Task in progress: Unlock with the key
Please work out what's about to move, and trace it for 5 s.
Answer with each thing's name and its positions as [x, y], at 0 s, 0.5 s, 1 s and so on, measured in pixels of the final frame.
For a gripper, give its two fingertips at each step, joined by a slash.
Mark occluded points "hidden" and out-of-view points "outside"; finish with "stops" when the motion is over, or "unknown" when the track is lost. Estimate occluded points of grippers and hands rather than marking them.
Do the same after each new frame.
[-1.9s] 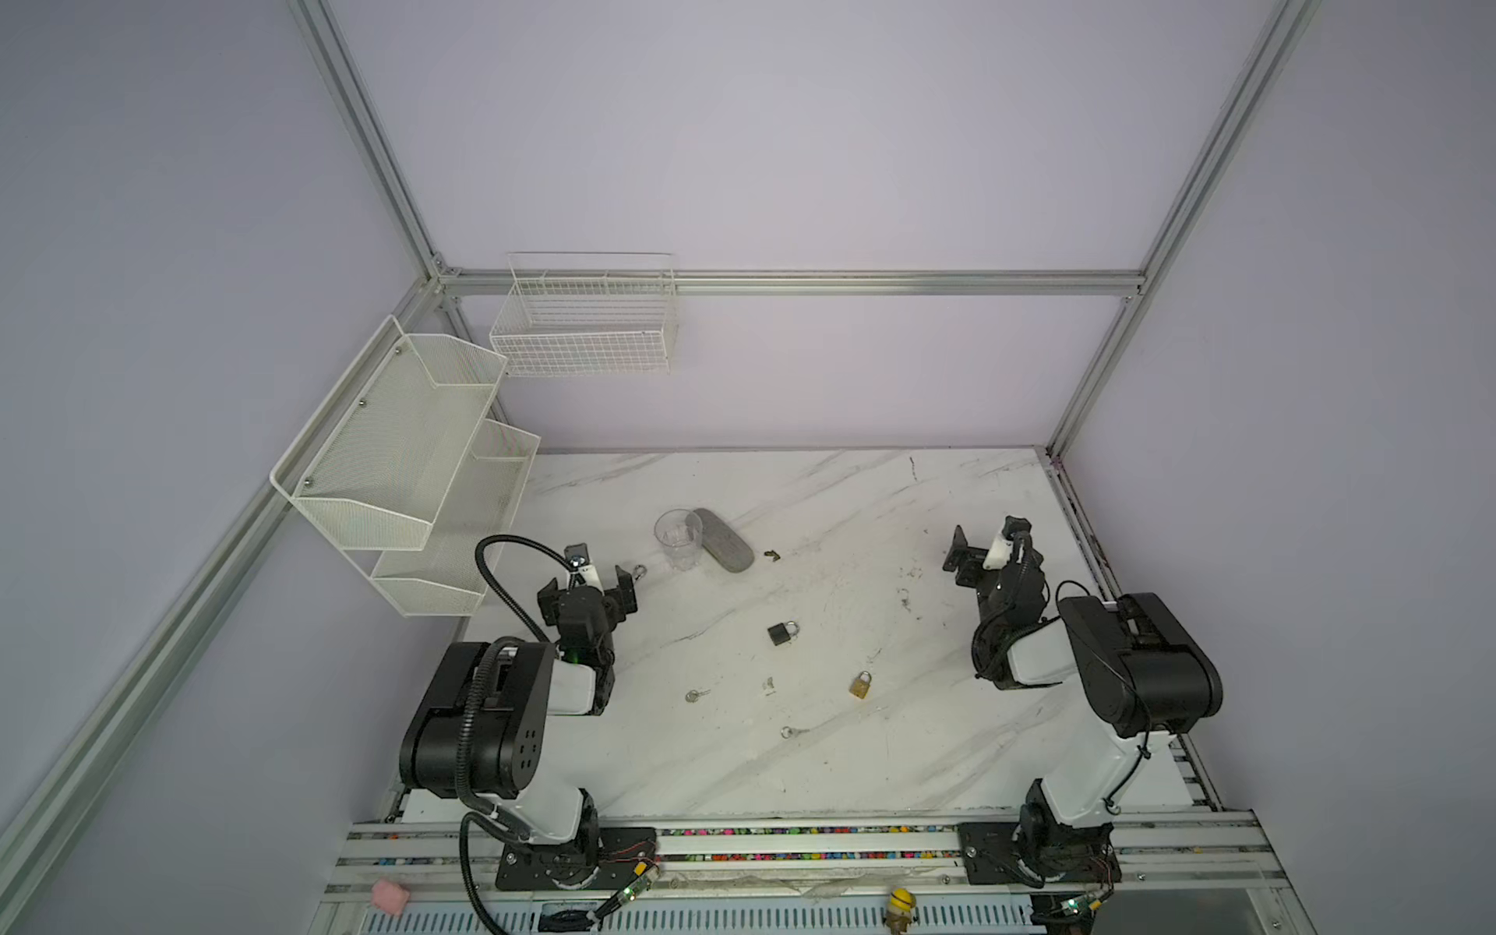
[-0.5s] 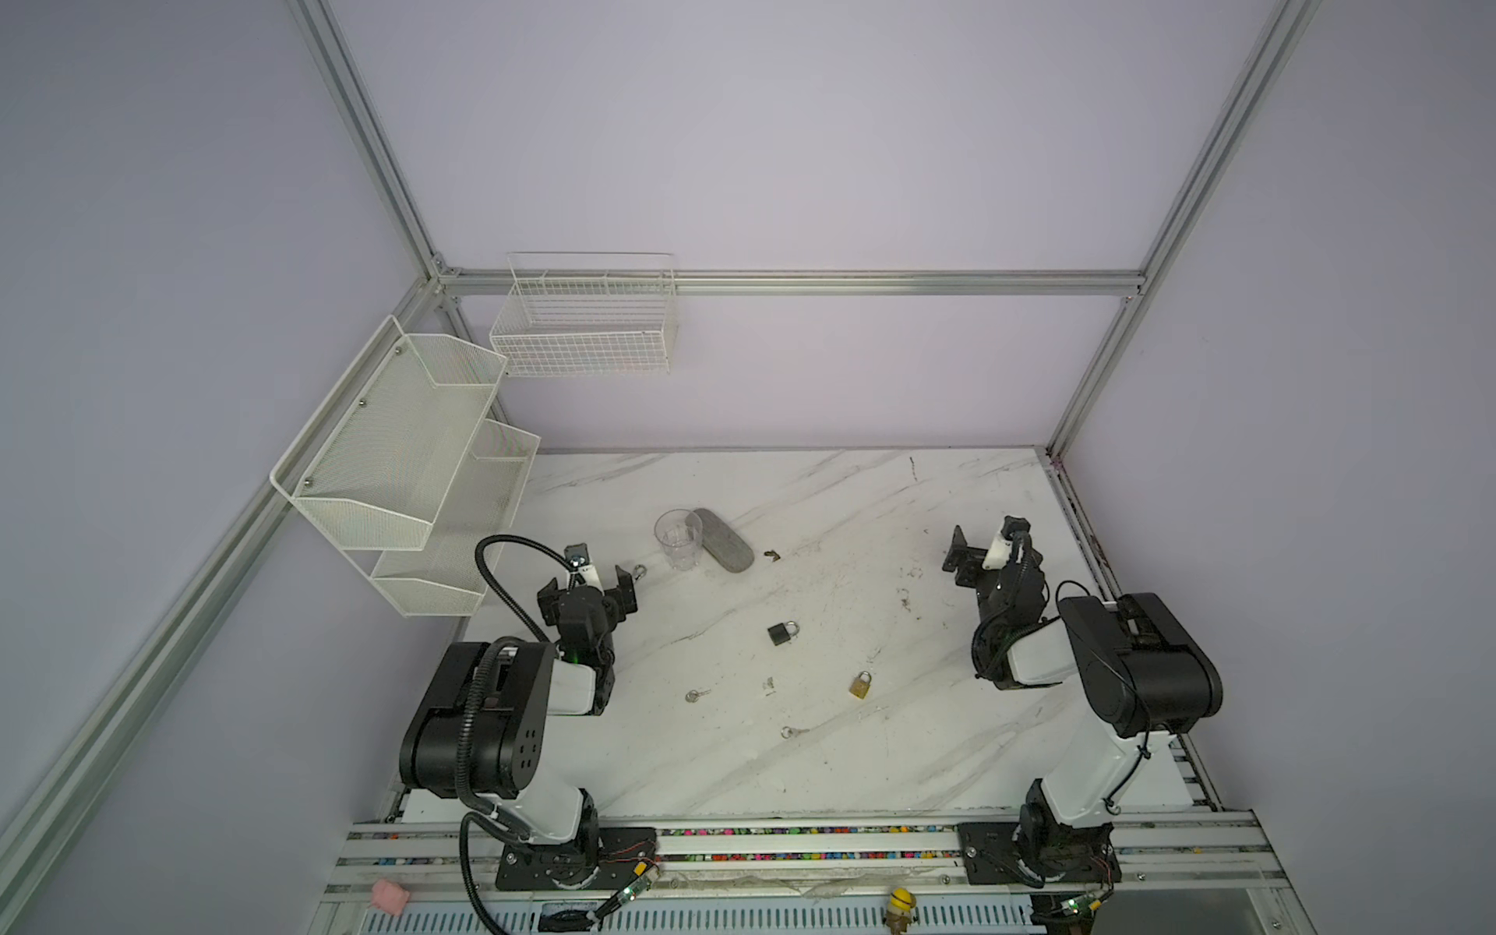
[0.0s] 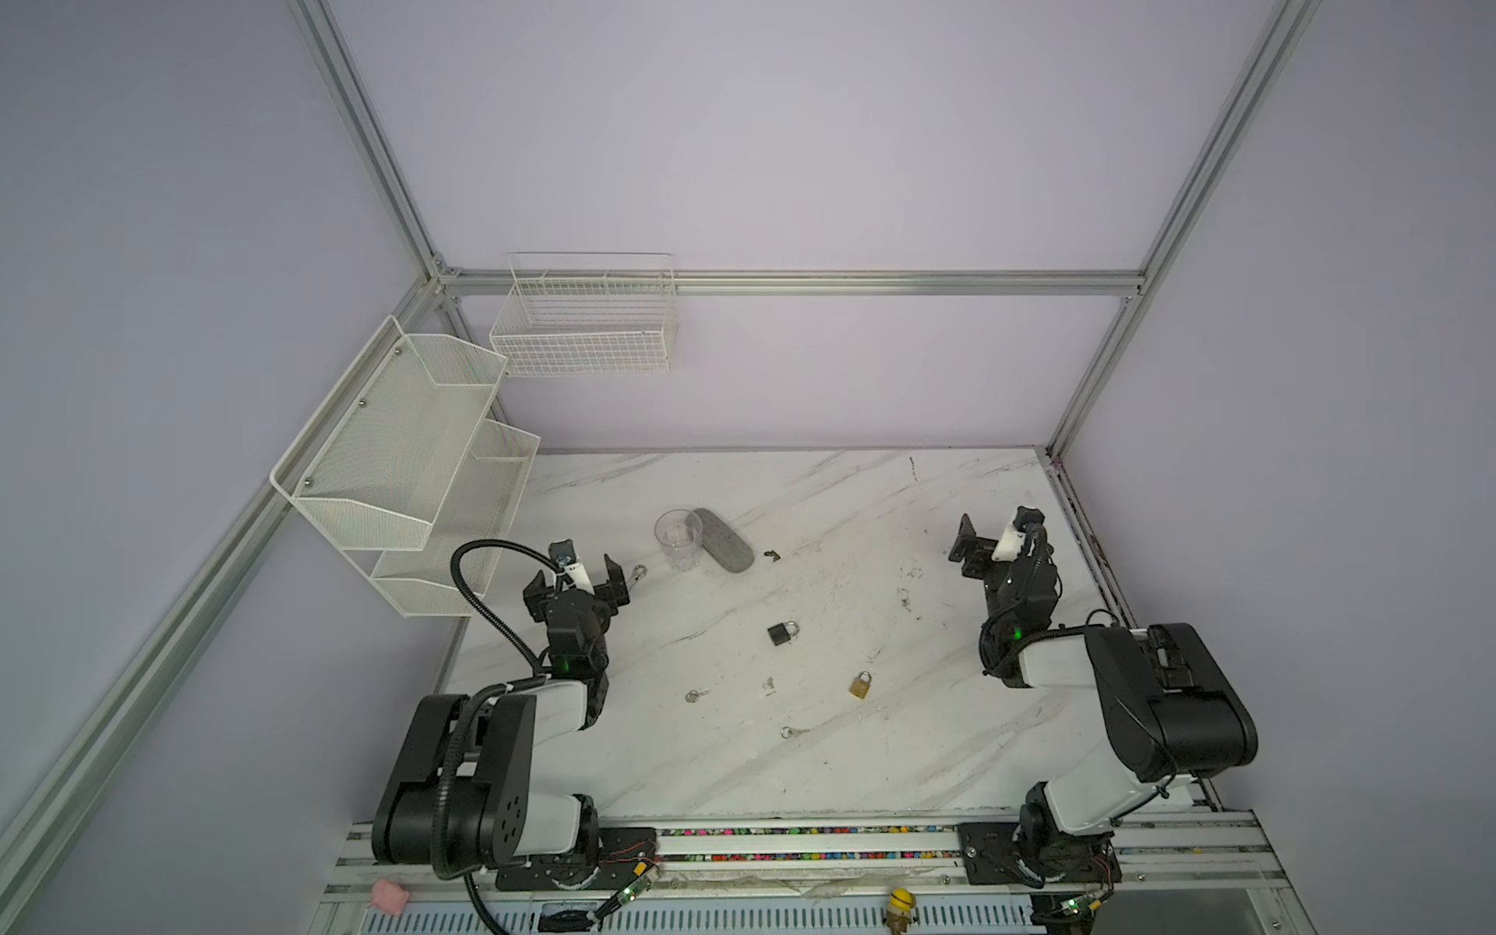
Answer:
robot's left gripper: [544, 572]/[605, 558] [538, 596]/[591, 563] [602, 618]/[647, 589] [644, 644]/[691, 626] [664, 673]/[712, 656] [661, 686]/[710, 668] stops
robot's right gripper: [964, 517]/[1021, 526] [993, 498]/[1038, 527] [923, 544]/[968, 567] [830, 628]/[879, 635] [780, 720]/[824, 711] [765, 743]/[803, 732] [766, 747]/[805, 737] [747, 736]/[788, 724] [770, 735]/[798, 724] stops

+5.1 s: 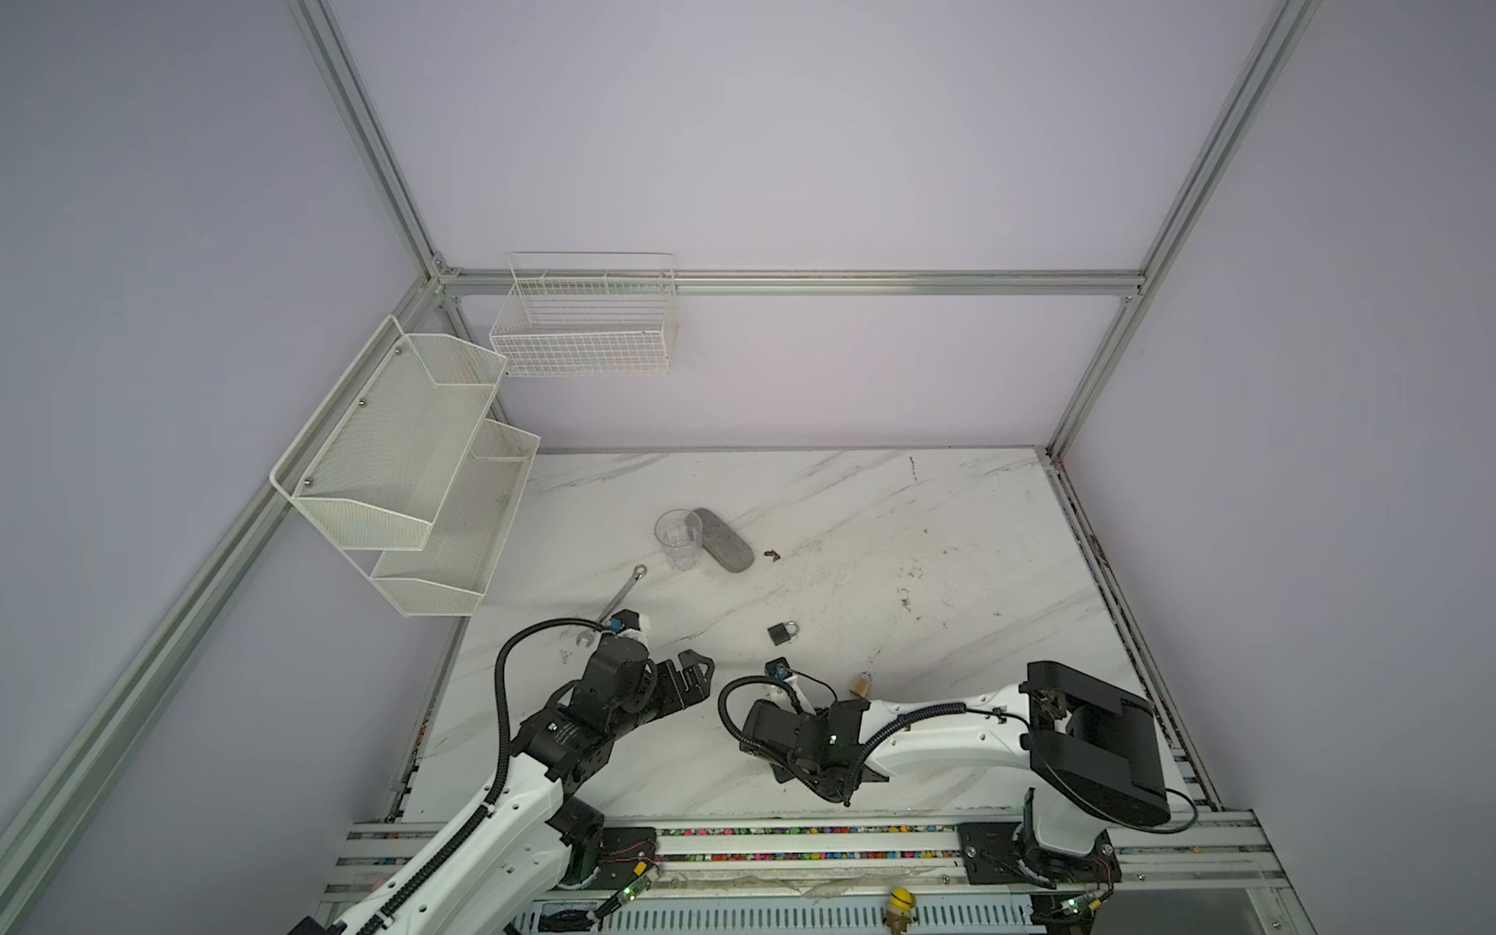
small silver key: hidden hidden hidden hidden hidden hidden [741, 596] [750, 589] [751, 588] [755, 580] [767, 556]
robot's left gripper: [663, 685]/[711, 664] [666, 681]/[714, 662] [679, 666]/[722, 641] [707, 639]/[737, 605] [739, 617]/[758, 578] [750, 599]/[764, 560] [749, 587]/[758, 554] [747, 580]/[753, 556] [747, 579]/[750, 567] [749, 578]/[749, 577] [756, 553]/[757, 552]
robot's right gripper: [785, 736]/[793, 732] [794, 733]/[796, 732] [792, 705]/[794, 705] [777, 648]/[780, 647] [748, 605]/[750, 605] [739, 597]/[741, 596] [747, 604]/[749, 603] [756, 598]/[758, 597] [758, 597]/[760, 597] [759, 598]/[761, 597] [756, 590]/[779, 581]

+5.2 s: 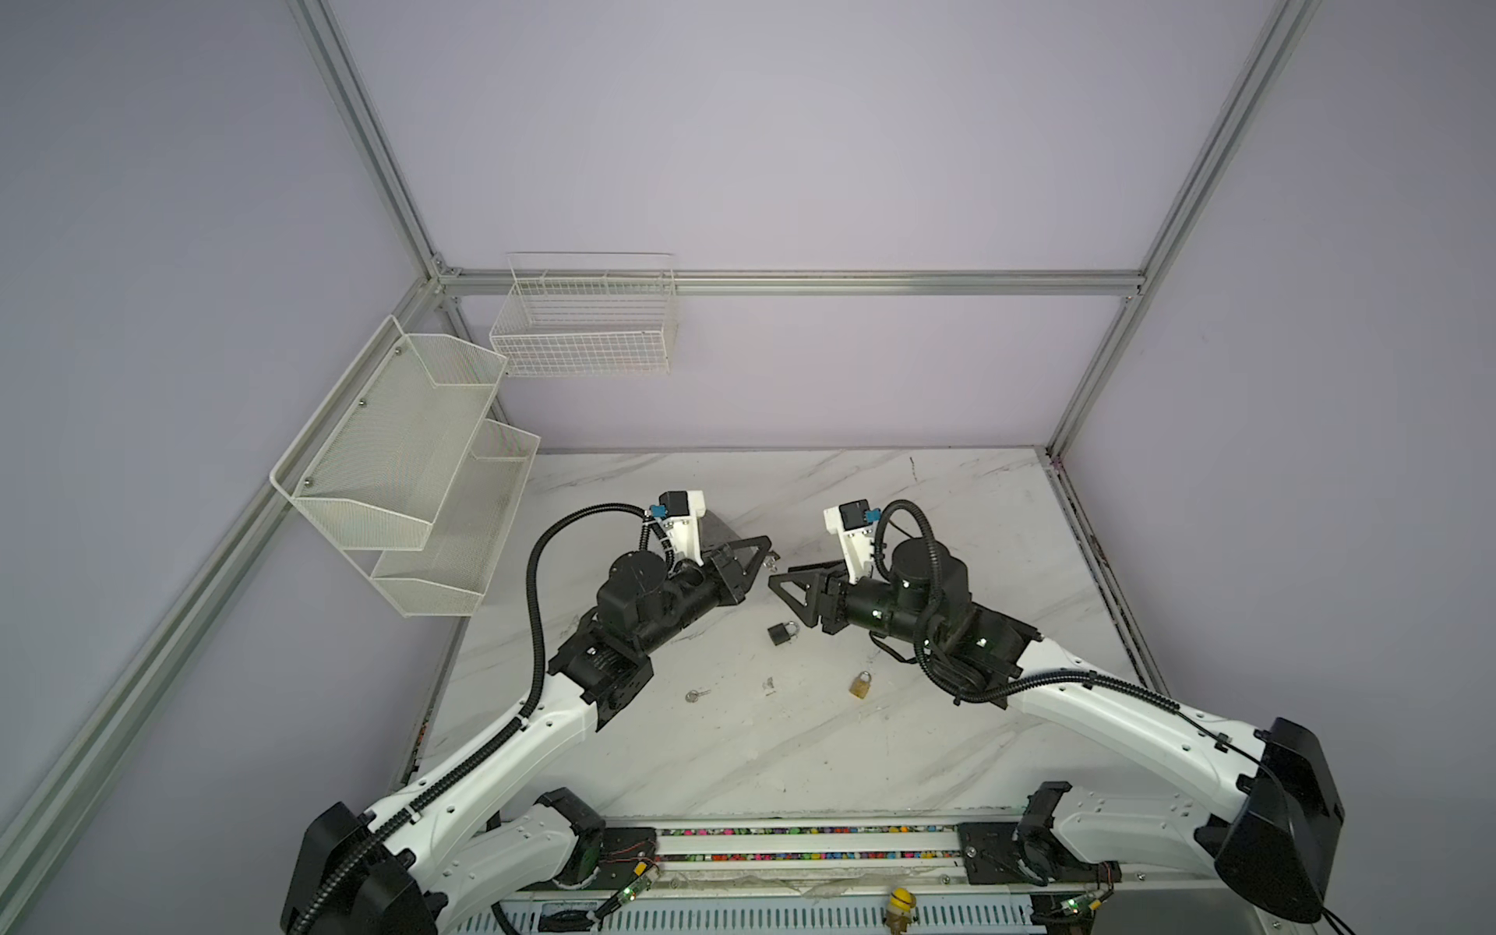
small silver key: [771, 547] [785, 547] [789, 549] [790, 549] [804, 548] [840, 555] [883, 581] [902, 601] stops
robot's left gripper: [767, 542]/[768, 541] [783, 538]/[784, 538] [791, 539]/[792, 539] [794, 540]/[795, 540] [795, 541]/[800, 543] [786, 553]/[806, 556] [817, 627]/[851, 635] [833, 675]/[869, 693] [842, 681]/[877, 700] [850, 682]/[878, 698] [854, 684]/[876, 698]
robot's right gripper: [770, 581]/[789, 574] [793, 565]/[801, 561] [787, 562]/[791, 559] [789, 561]/[790, 559] [796, 561]/[797, 560] [845, 560]/[847, 560] [887, 598]/[888, 599] [903, 609]/[905, 611] stops

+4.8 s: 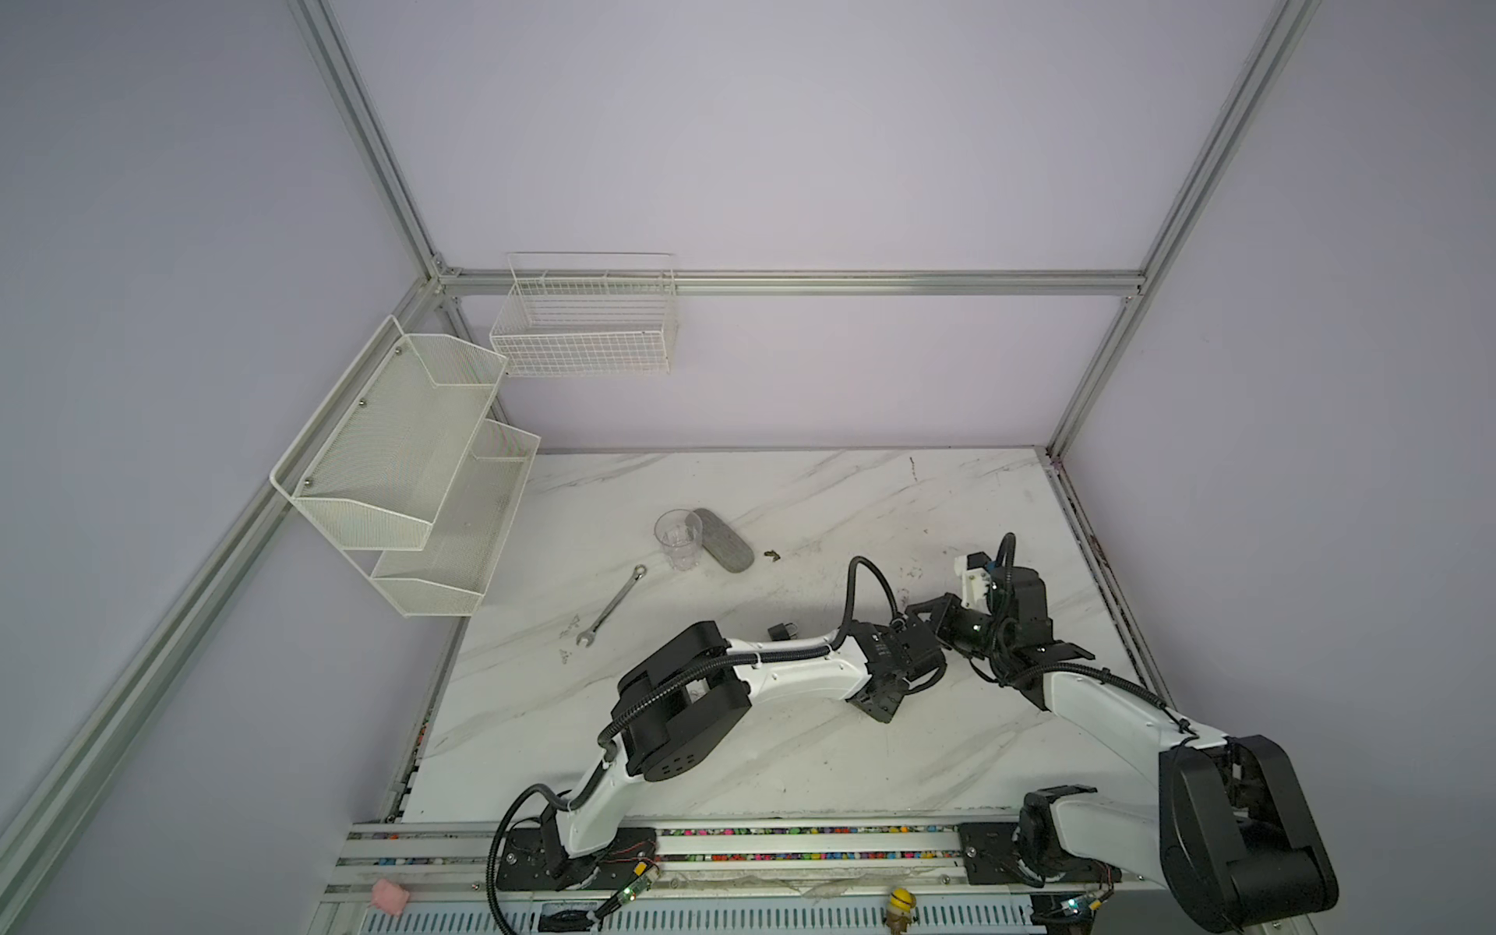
small silver key: [905, 601] [905, 601] [905, 601] [909, 596] [919, 582] [863, 610] [802, 615] [781, 603] hidden hidden hidden
robot's left gripper: [853, 683]/[877, 698] [854, 687]/[875, 698] [853, 684]/[866, 691] [844, 676]/[856, 682] [810, 614]/[824, 616] [765, 568]/[778, 563] stops
robot's right gripper: [908, 610]/[910, 612] [907, 611]/[908, 612] [906, 611]/[908, 613] [913, 606]/[915, 607] [922, 592]/[924, 593] [865, 619]/[867, 620] [808, 622]/[810, 622] [784, 611]/[786, 611] stops

